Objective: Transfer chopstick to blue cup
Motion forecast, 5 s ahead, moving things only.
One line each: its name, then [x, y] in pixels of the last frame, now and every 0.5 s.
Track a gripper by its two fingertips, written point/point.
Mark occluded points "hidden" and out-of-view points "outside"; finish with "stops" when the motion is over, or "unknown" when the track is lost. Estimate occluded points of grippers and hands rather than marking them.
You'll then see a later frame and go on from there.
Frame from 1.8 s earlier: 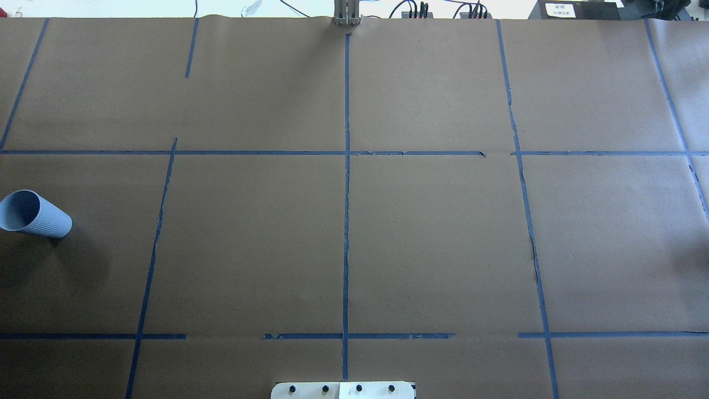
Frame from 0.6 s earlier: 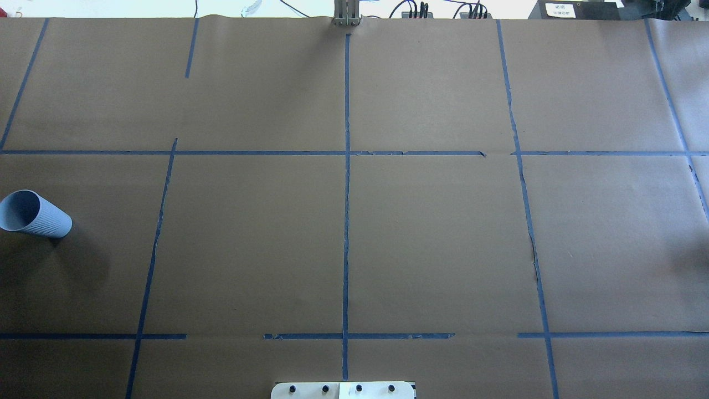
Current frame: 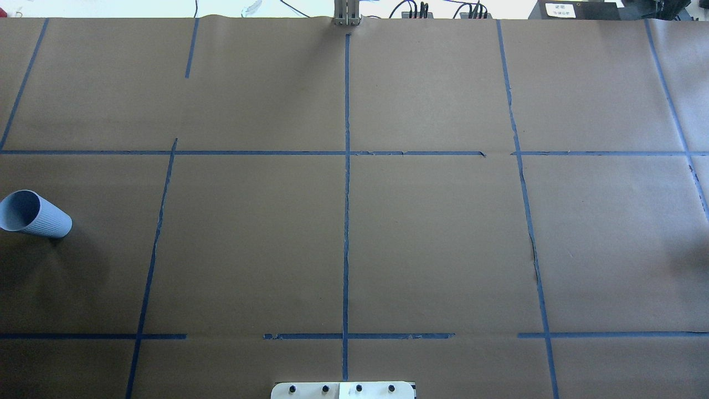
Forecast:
blue ribbed cup: [34, 215] [34, 215] [34, 215] [72, 210] [215, 203] [312, 207] [341, 218] [345, 219] [343, 216] stops
robot's left gripper: outside outside/[1, 210] outside/[22, 219] [40, 206]/[42, 207] [192, 187]/[194, 187] [304, 217]/[306, 217] [325, 225]/[326, 225] [328, 227]/[330, 227] [320, 227]/[331, 226] [310, 221]/[352, 215] [301, 214]/[346, 207]

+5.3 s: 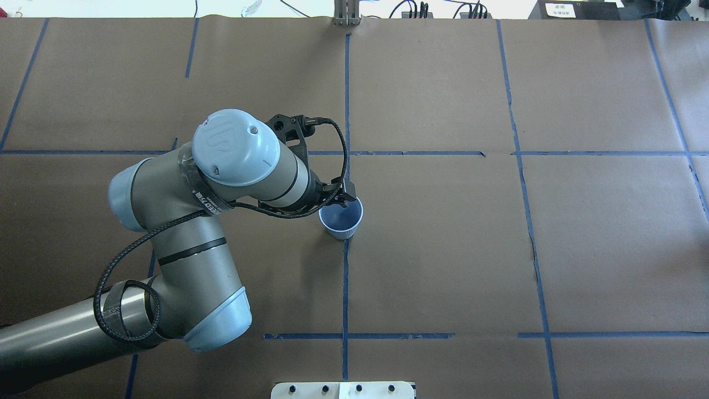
pink chopstick: hidden hidden hidden hidden hidden hidden hidden hidden [689, 134] [592, 142] [421, 155]
robot's left gripper: [298, 211]/[343, 203] [292, 213]/[337, 205] [290, 214]/[334, 206] [290, 214]/[335, 206] [292, 213]/[336, 205] [292, 213]/[337, 205] [291, 212]/[336, 204] [290, 204]/[336, 195] [288, 177]/[335, 167] [268, 130]/[314, 114] [170, 84]/[215, 71]
robot's right gripper: outside outside outside outside outside outside outside outside outside [606, 86]/[608, 86] [436, 119]/[440, 120]

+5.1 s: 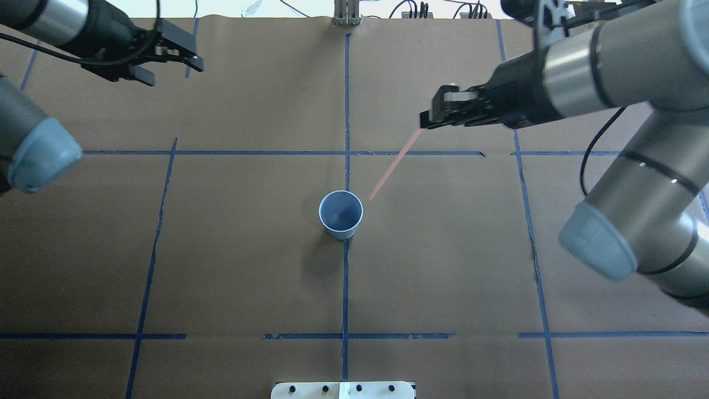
pink chopstick: [401, 156] [377, 169] [360, 186] [355, 205] [354, 198] [353, 191] stops
robot's left gripper: [155, 81]/[200, 68] [84, 76]/[127, 65] [82, 77]/[125, 66] [82, 76]/[125, 66] [64, 94]/[106, 89] outside/[38, 114] outside outside outside outside outside
robot's right gripper: [421, 127]/[424, 127] [364, 158]/[368, 159] [365, 178]/[369, 178] [347, 199]/[361, 198] [388, 168]/[431, 171] [543, 127]/[588, 126] [704, 110]/outside outside outside outside outside

